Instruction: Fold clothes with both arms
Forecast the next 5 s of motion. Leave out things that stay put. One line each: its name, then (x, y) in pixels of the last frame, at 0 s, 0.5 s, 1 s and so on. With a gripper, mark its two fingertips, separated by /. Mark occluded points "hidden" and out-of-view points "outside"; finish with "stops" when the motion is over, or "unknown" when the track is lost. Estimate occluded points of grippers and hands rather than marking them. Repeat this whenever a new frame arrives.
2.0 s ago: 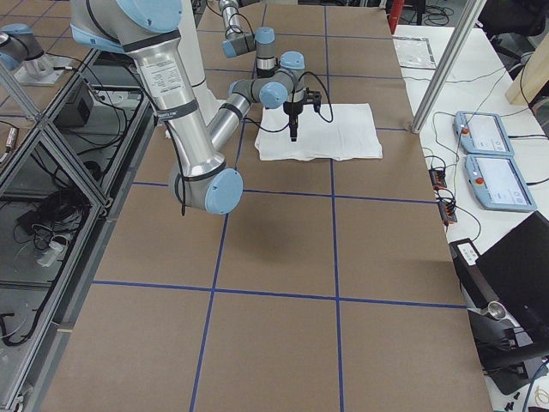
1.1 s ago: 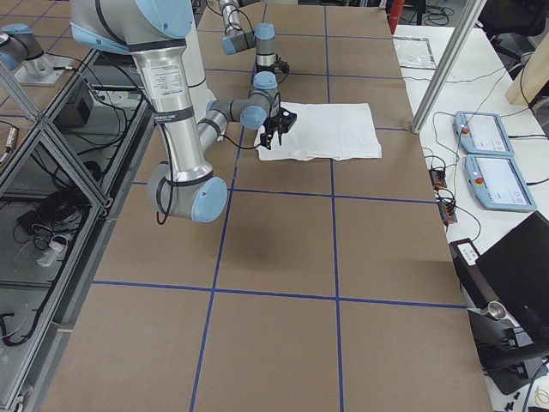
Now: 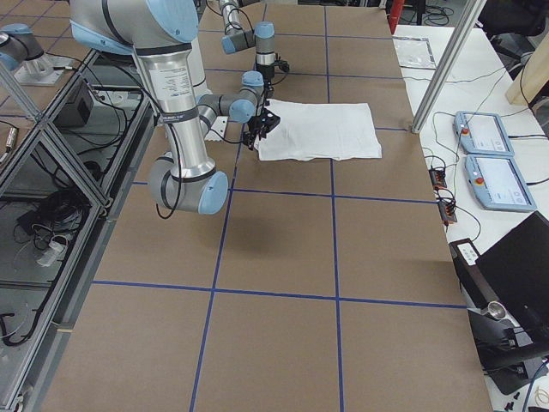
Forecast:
white cloth: (318, 131) (318, 131) (318, 131) (318, 131) (318, 131) (318, 131) (318, 131) (318, 129) (306, 125) (287, 119) (272, 114)
robot's left gripper: (266, 106)/(267, 106) (266, 106)/(267, 106) (266, 106)/(267, 106) (267, 105)/(267, 106) (267, 105)/(267, 106) (267, 105)/(267, 106) (267, 106)/(267, 106) (266, 105)/(267, 105) (262, 98)/(262, 98) (241, 83)/(241, 83) (226, 66)/(226, 67)
robot's right gripper: (263, 139)/(251, 150) (264, 141)/(252, 152) (265, 142)/(253, 152) (264, 141)/(255, 150) (262, 143)/(256, 149) (262, 144)/(256, 150) (260, 146)/(259, 147) (261, 140)/(260, 140) (259, 128)/(258, 129) (243, 106)/(243, 107) (234, 97)/(233, 98)

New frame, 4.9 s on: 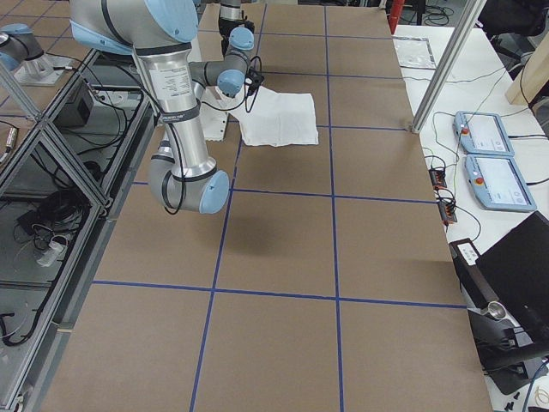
white cloth: (271, 113) (277, 115) (281, 116) (284, 116) (288, 117) (291, 116) stops
robot's left gripper: (226, 68)/(226, 68) (242, 69)/(243, 69) (272, 76)/(273, 77) (285, 81)/(286, 82) (295, 84)/(296, 85) (301, 84)/(302, 84) (308, 80)/(314, 84) (312, 73)/(319, 78) (326, 52)/(330, 59) (338, 10)/(337, 18) outside
robot's right gripper: (233, 97)/(232, 97) (249, 98)/(248, 98) (267, 104)/(266, 105) (282, 108)/(282, 109) (292, 109)/(291, 110) (296, 112)/(295, 113) (309, 108)/(301, 117) (314, 107)/(303, 120) (326, 120)/(320, 135) (355, 166)/(356, 184) (342, 222)/(348, 249)

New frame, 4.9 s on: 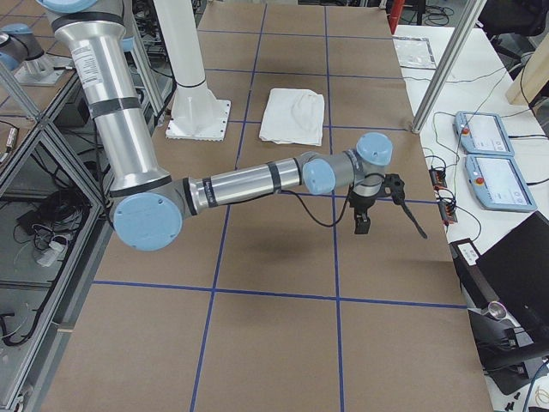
robot's left gripper: outside outside outside/(312, 1) outside/(310, 1) outside outside stops
robot's right gripper: (347, 216)/(353, 241) (326, 243)/(332, 272) (325, 251)/(330, 280) (329, 245)/(328, 274) (329, 243)/(326, 272) (324, 247)/(320, 275) (319, 251)/(315, 279) (311, 245)/(307, 273) (297, 257)/(295, 286) (293, 264)/(290, 294) (293, 264)/(290, 294)

